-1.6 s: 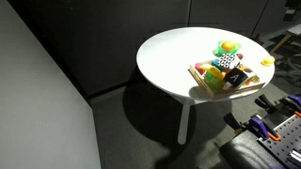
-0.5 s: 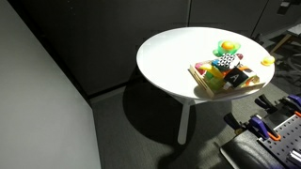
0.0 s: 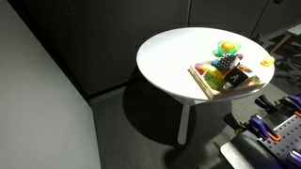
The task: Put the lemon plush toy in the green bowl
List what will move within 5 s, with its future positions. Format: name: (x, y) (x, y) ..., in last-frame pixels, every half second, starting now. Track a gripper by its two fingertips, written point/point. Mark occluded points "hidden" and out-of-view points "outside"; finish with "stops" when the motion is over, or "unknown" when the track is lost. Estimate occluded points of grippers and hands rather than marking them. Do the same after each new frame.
gripper: outside/(277, 4) outside outside/(280, 0) outside/(282, 4) outside/(282, 5) outside/(281, 6) (297, 16)/(277, 17) (295, 25)/(275, 27) (293, 34)/(274, 36) (289, 39)/(272, 42) (287, 41)/(270, 43)

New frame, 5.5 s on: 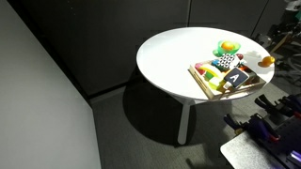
yellow lemon plush toy: (268, 61) (268, 61) (268, 61) (268, 61) (268, 61) (268, 61) (267, 57) (265, 52) (260, 46) (253, 39) (245, 36)
gripper: (286, 42)/(270, 45) (285, 46)/(269, 49) (282, 50)/(266, 52) (280, 53)/(265, 55) (279, 57)/(264, 59) (275, 59)/(266, 60) (275, 57)/(265, 59) (272, 52)/(263, 53) (266, 45)/(257, 46) (259, 38)/(250, 40) (251, 34)/(242, 36)

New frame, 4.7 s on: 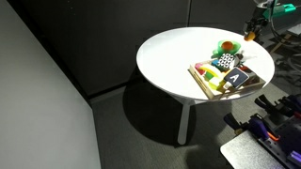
yellow lemon plush toy: (250, 36) (241, 37) (236, 46) stops
gripper: (255, 35)/(247, 37) (247, 36)/(238, 38) (246, 38)/(234, 41) (249, 37)/(237, 40) (254, 37)/(241, 40) (262, 38)/(248, 41) (271, 37)/(257, 41) (282, 38)/(267, 43) (288, 40)/(276, 46) (291, 42)/(280, 48) (295, 40)/(284, 46)

